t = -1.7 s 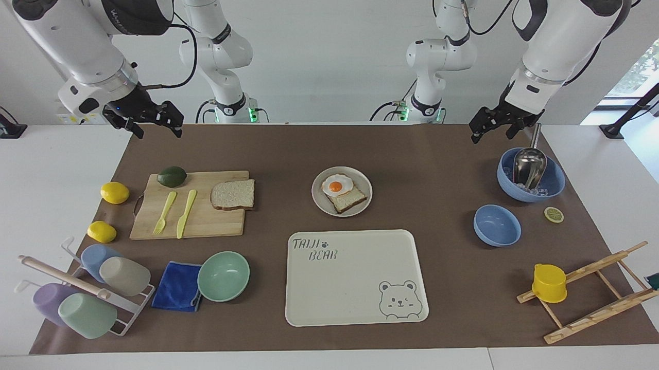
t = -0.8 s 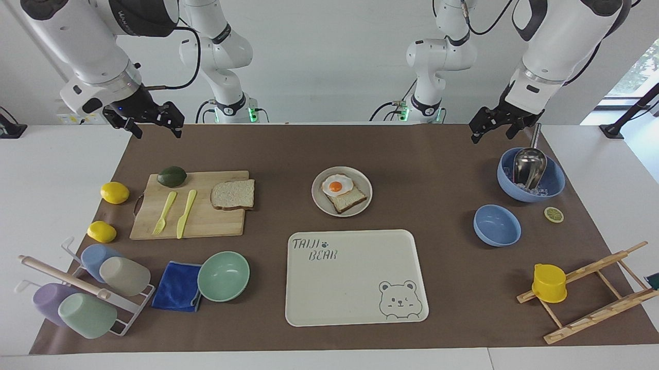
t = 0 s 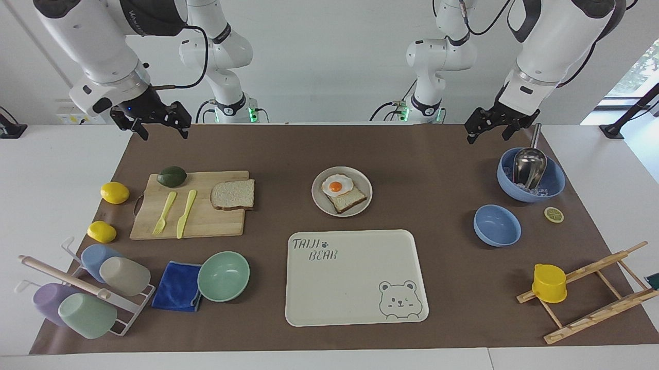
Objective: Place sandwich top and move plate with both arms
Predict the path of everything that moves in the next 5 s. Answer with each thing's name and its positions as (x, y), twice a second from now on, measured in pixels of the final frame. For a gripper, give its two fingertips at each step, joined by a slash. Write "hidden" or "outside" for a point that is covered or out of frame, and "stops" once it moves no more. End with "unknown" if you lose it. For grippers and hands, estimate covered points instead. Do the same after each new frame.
plain bread slice: (233, 194) (233, 194) (233, 194) (233, 194) (233, 194) (233, 194) (230, 195) (226, 196) (233, 185) (276, 170) (315, 175)
robot's left gripper: (472, 141)/(505, 137) (469, 141)/(502, 137) (469, 141)/(501, 137) (471, 142)/(503, 138) (471, 141)/(503, 137) (472, 142)/(504, 138) (472, 142)/(504, 138) (472, 143)/(504, 139) (472, 143)/(504, 139) (476, 144)/(508, 139) (489, 145)/(519, 138)
robot's right gripper: (149, 137)/(186, 136) (189, 152)/(225, 153) (243, 182)/(273, 186) (241, 185)/(268, 190) (233, 190)/(257, 195) (235, 192)/(257, 196) (245, 194)/(252, 195) (244, 193)/(246, 194) (247, 179)/(249, 179) (292, 161)/(293, 161) (335, 169)/(336, 170)

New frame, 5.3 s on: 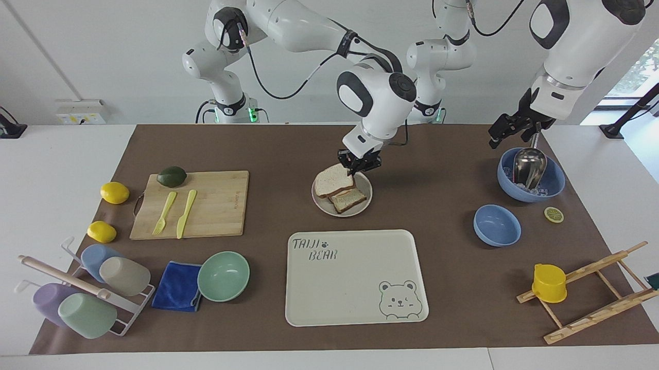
plain bread slice: (334, 180) (340, 185) (336, 189) stops
robot's left gripper: (496, 145)/(526, 138) (497, 146)/(527, 138) (497, 146)/(527, 138) (497, 146)/(527, 138) (489, 150)/(518, 143) (448, 164)/(476, 162) (400, 179)/(427, 180) (375, 193)/(400, 197) (365, 193)/(387, 197) (368, 194)/(379, 197) (370, 193)/(371, 194)
robot's right gripper: (349, 174)/(351, 175) (354, 180)/(356, 180) (352, 186)/(354, 186) (354, 187)/(359, 188) (335, 188)/(363, 193) (267, 192)/(299, 198) (193, 175)/(228, 181) (164, 134)/(200, 139) (153, 123)/(191, 123) (141, 126)/(178, 124) (137, 129)/(174, 127)

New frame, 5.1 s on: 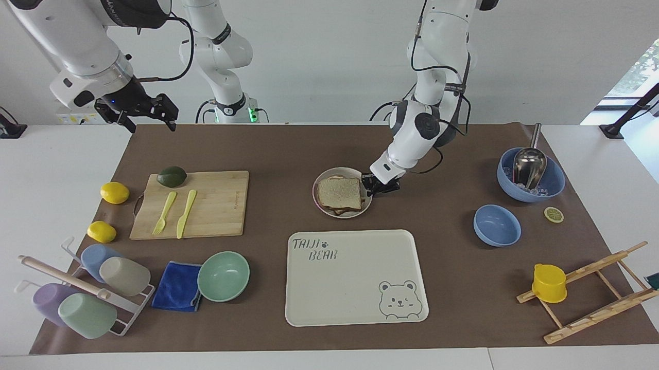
plain bread slice: (339, 193) (347, 201) (357, 223) (358, 257) (359, 276) stops
round white plate: (343, 192) (349, 199) (358, 219) (358, 253) (359, 271) stops
bread slice with fried egg: (342, 197) (349, 205) (357, 226) (358, 260) (359, 278) stops
robot's left gripper: (370, 193)/(371, 194) (379, 197)/(380, 197) (391, 216)/(392, 216) (395, 248)/(396, 248) (388, 260)/(389, 260) (386, 262)/(388, 262) (380, 260)/(399, 256) (400, 244)/(426, 240) (447, 203)/(477, 198) (476, 153)/(509, 150) (476, 130)/(508, 129)
robot's right gripper: (135, 129)/(173, 128) (121, 131)/(158, 132) (120, 131)/(156, 132) (120, 131)/(157, 132) (120, 131)/(157, 132) (121, 131)/(157, 132) (121, 131)/(158, 132) (121, 131)/(158, 132) (124, 130)/(161, 130) (123, 132)/(160, 132) (127, 137)/(163, 138)

